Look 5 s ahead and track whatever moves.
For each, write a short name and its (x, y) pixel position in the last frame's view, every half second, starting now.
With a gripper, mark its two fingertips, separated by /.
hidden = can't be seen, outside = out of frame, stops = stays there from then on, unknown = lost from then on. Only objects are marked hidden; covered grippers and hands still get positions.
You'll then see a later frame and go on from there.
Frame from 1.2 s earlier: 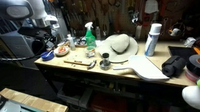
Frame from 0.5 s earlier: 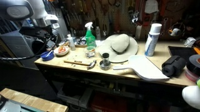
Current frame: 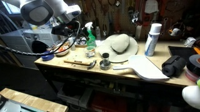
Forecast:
clear spice jar with black lid: (106, 60) (106, 60) (106, 60) (106, 60) (106, 60) (106, 60) (103, 56) (95, 49) (74, 46) (75, 43) (79, 41)
gripper: (88, 40)/(79, 38) (102, 43)/(93, 42) (106, 51)/(98, 49) (108, 55)/(100, 52) (110, 58)/(103, 55) (109, 61)/(105, 58) (108, 58)/(104, 55) (99, 48)/(94, 46) (78, 45)/(72, 44) (71, 44)/(65, 44) (82, 39)/(77, 39)

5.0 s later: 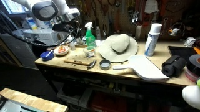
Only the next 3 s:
clear spice jar with black lid: (79, 41) (83, 44) (87, 46) (91, 49) stops
gripper: (82, 39)/(77, 39) (88, 42)/(84, 41) (92, 45)/(88, 44) (92, 47)/(88, 47) (92, 50)/(88, 49) (93, 47)/(85, 46) (91, 37)/(84, 36)

